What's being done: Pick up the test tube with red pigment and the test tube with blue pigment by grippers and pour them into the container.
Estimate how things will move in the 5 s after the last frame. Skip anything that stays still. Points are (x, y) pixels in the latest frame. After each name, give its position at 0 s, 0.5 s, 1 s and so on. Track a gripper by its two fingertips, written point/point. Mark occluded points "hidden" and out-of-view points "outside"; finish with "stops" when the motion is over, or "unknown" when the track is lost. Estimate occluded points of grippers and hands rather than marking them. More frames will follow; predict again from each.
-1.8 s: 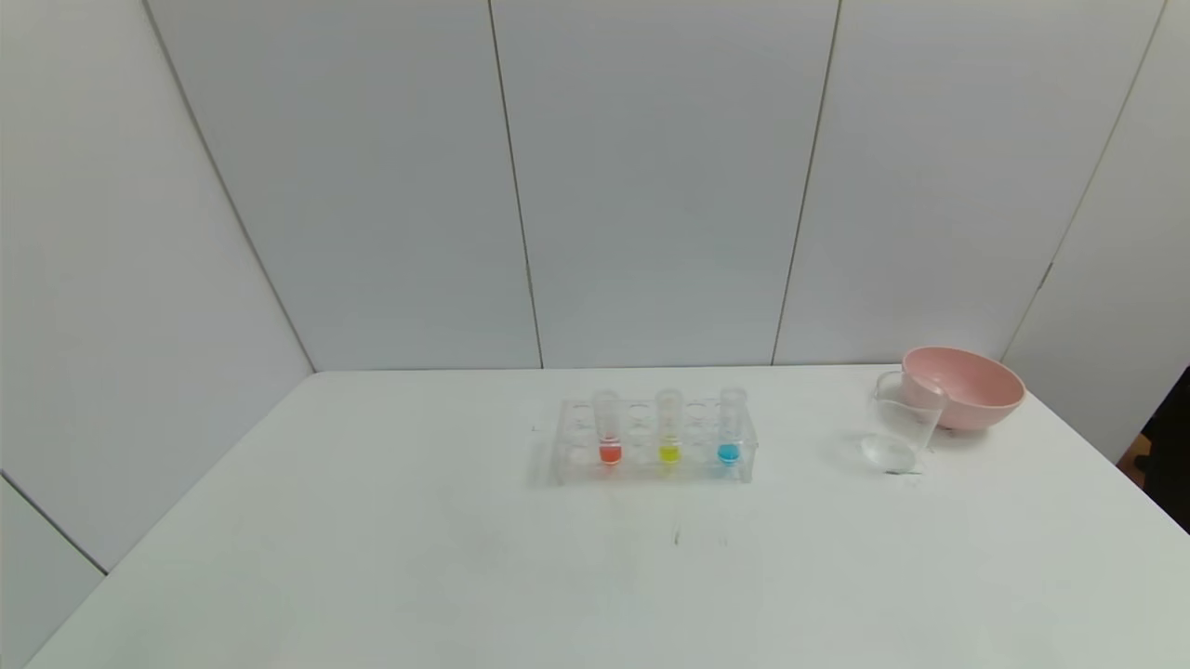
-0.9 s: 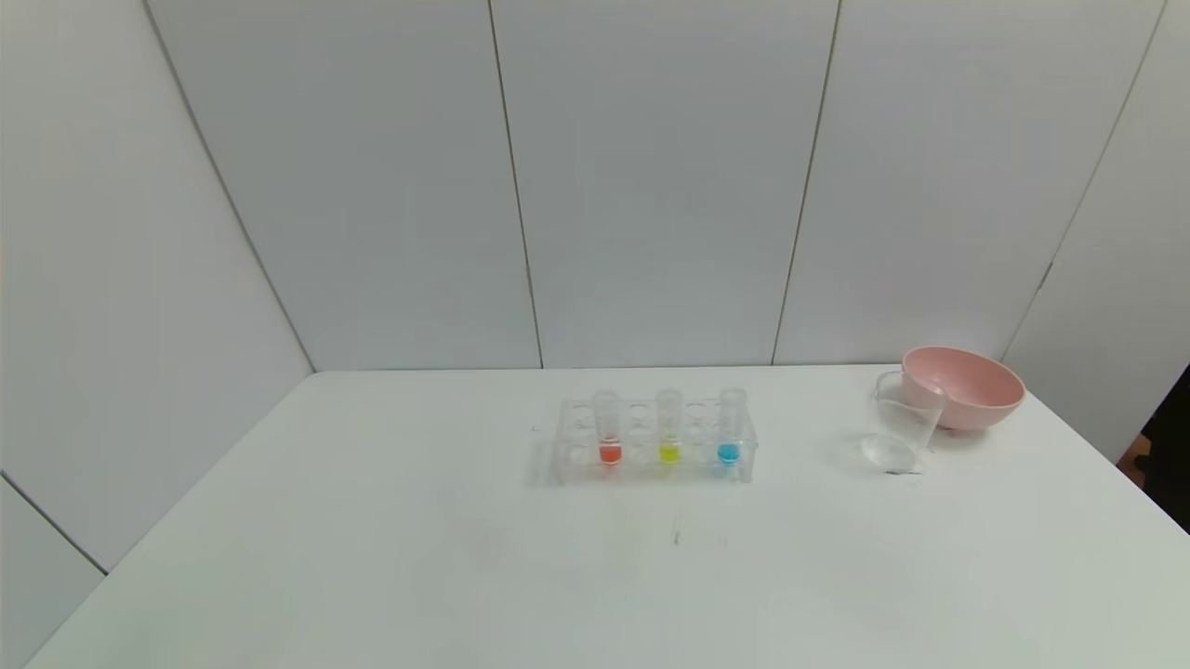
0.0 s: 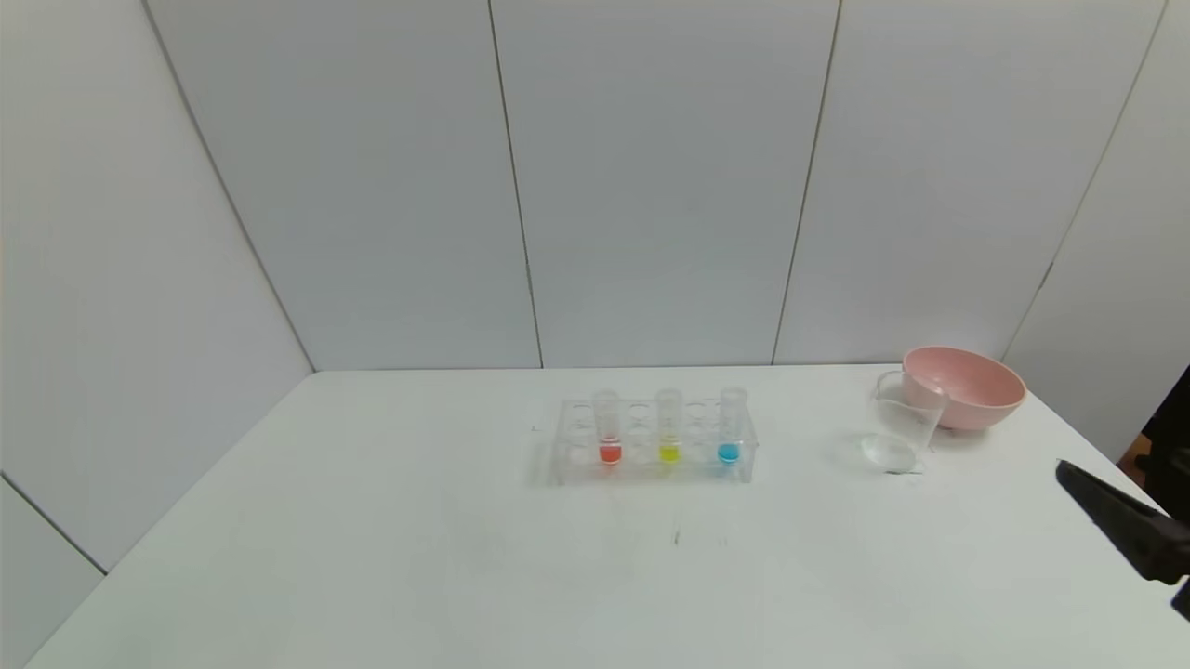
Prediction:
robot's right gripper: (1085, 468)/outside (912, 514)/(1027, 498) (751, 521)/(868, 501) (616, 518)/(733, 494) (541, 498)/(649, 478) (547, 456)/(641, 445) (560, 423)/(642, 416) (558, 415)/(638, 406) (569, 409)/(632, 403) (594, 406)/(614, 404) (595, 398)/(616, 396)

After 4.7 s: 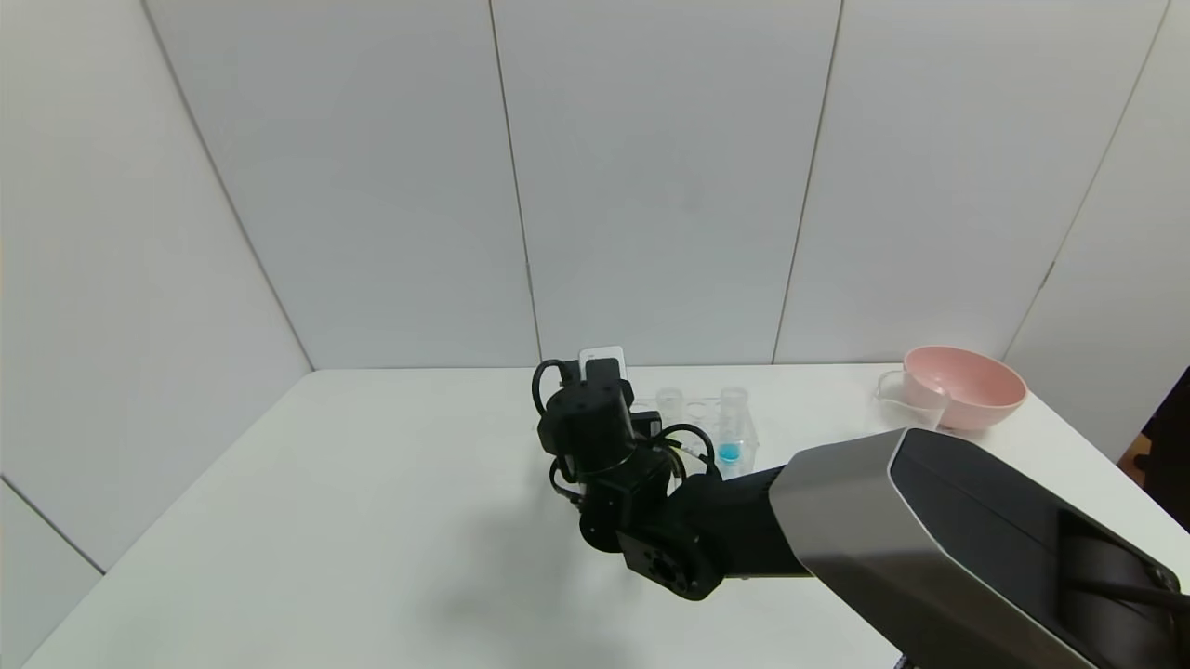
test tube with red pigment: hidden hidden hidden hidden (649, 420) (734, 410) (850, 396) (966, 382) (1008, 379) (1037, 377) (1013, 373)
robot's right gripper: (594, 406)/(615, 404) (597, 382)/(619, 381) (601, 354)/(624, 352) (604, 345)/(627, 344) (609, 388)/(632, 382) (740, 413)/(761, 401) (911, 396)/(931, 383) (944, 366)/(963, 351) (977, 366)/(992, 350) (999, 363)/(1011, 346) (978, 368)/(986, 350)

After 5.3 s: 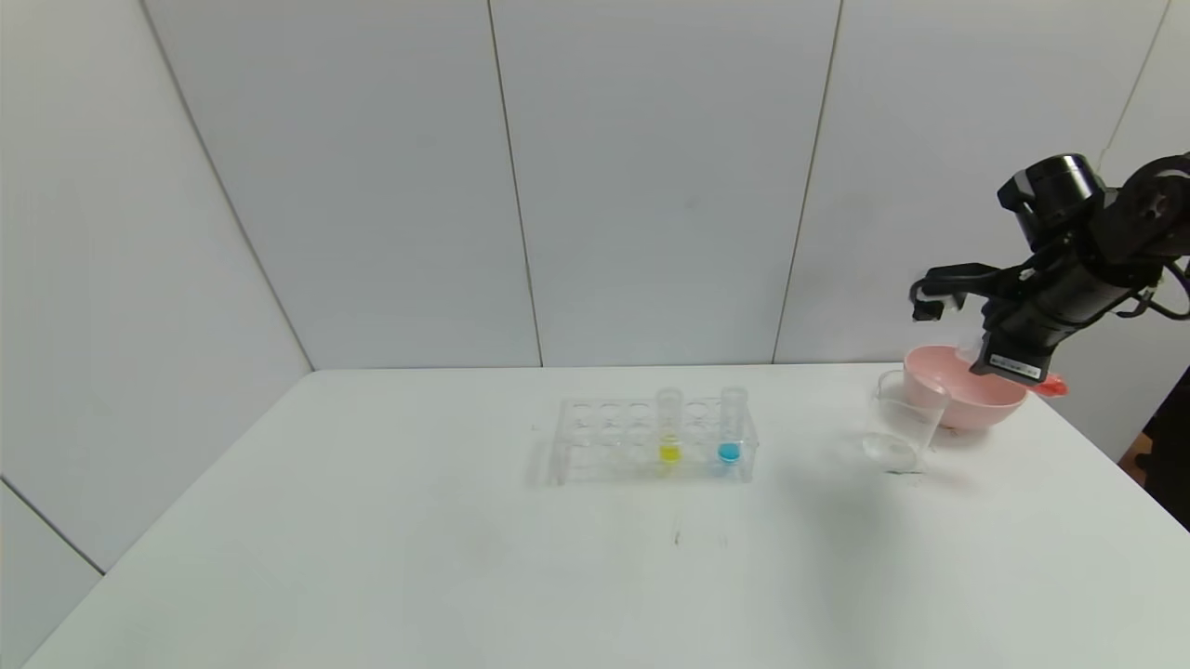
test tube with red pigment: (1013, 372) (1006, 375) (1004, 375) (1001, 374) (998, 373) (1002, 367) (1015, 354) (1024, 338) (1022, 327) (998, 322) (1026, 313)
robot's right gripper: (979, 367)/(984, 348) (971, 375)/(975, 356) (975, 377)/(977, 357) (970, 377)/(971, 356) (969, 375)/(969, 354) (971, 373)/(970, 352) (979, 360)/(978, 338) (989, 348)/(986, 326) (985, 341)/(983, 320) (956, 311)/(966, 294) (1002, 287)/(1021, 279)

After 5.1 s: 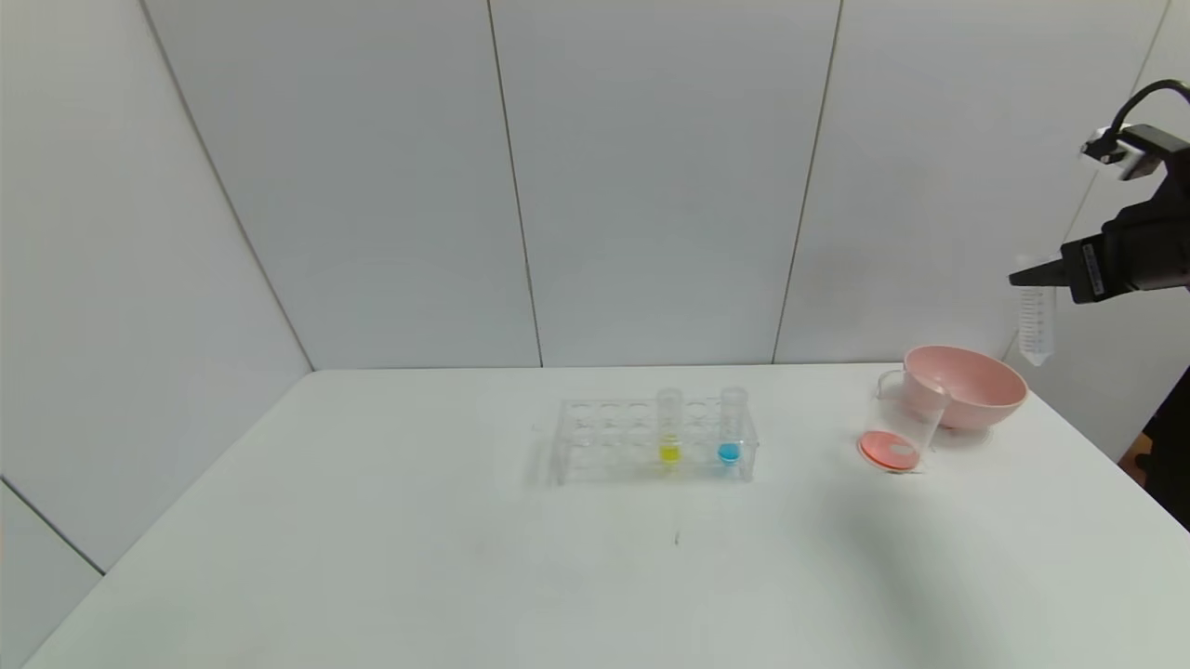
test tube with red pigment: (1034, 310) (1010, 314) (987, 317) (970, 347) (964, 361) (948, 377) (950, 380) stops
robot's right gripper: (1019, 279)/(1039, 274) (1021, 257)/(1043, 255) (989, 284)/(1008, 283) (970, 320)/(988, 320) (966, 336)/(984, 336) (953, 334)/(999, 335) (956, 342)/(1016, 343) (975, 367)/(1048, 367) (937, 412)/(1029, 409) (857, 446)/(963, 448) (744, 442)/(842, 440)

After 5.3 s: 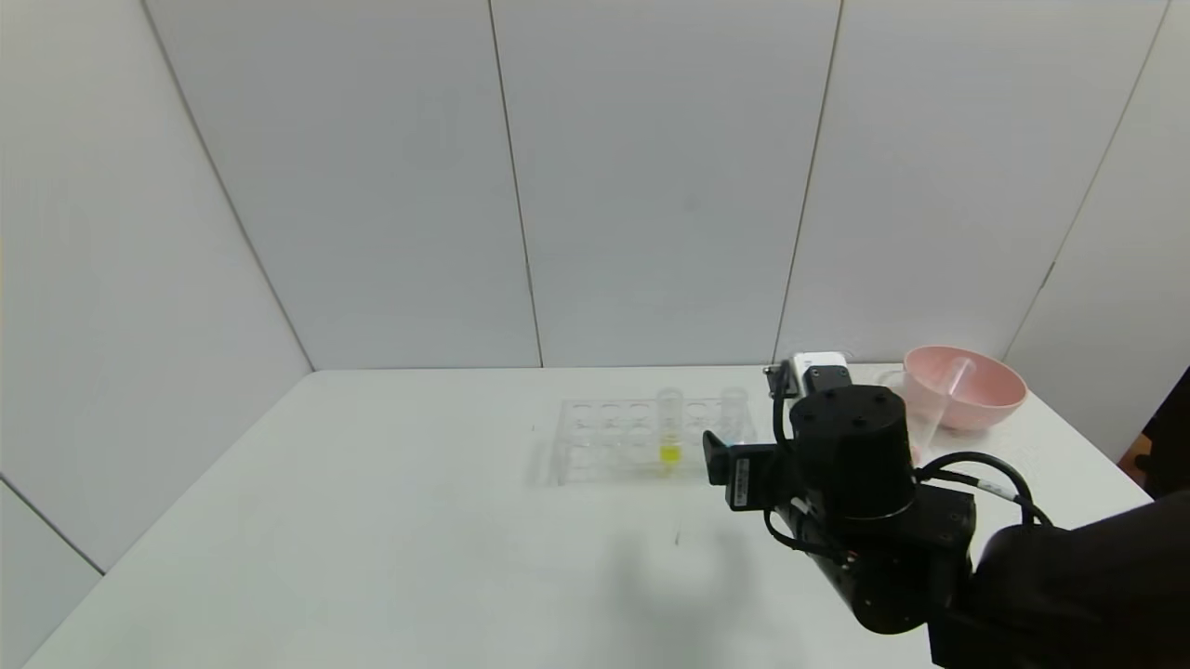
robot's right gripper: (714, 434)/(806, 432) (702, 419)/(785, 418) (703, 417)/(784, 416) (701, 409)/(779, 409) (707, 410)/(770, 410) (727, 413)/(747, 412) (728, 414)/(748, 413) (731, 393)/(752, 392) (748, 367)/(771, 367) (757, 368)/(780, 367) (831, 403)/(854, 397)

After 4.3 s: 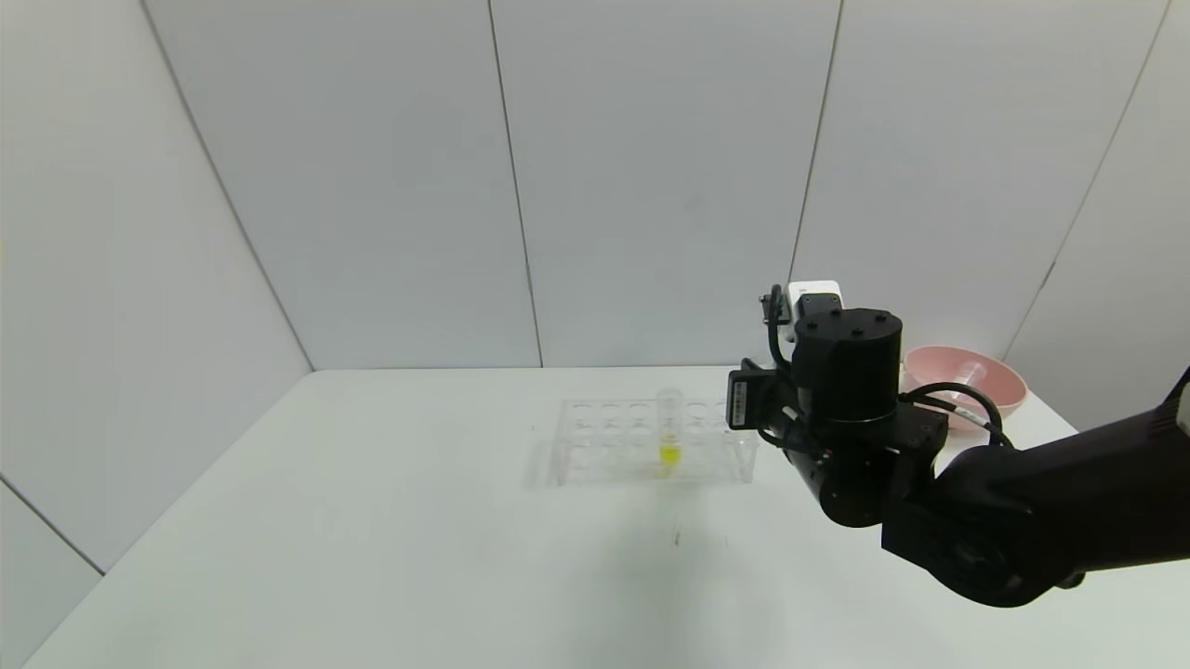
test tube with blue pigment: hidden hidden (971, 418) (1048, 406) (1042, 368) (1022, 352) (1039, 357) (1022, 360) (1012, 368) (1004, 367) (997, 366)
robot's right gripper: (753, 363)/(776, 363) (789, 387)/(812, 383) (947, 408)/(967, 398) (1040, 403)/(1057, 387) (1031, 358)/(1045, 341) (1006, 351)/(1016, 333) (1025, 353)/(1032, 335) (1005, 361)/(1009, 342) (996, 368)/(997, 349) (981, 371)/(980, 352) (983, 367)/(980, 347)

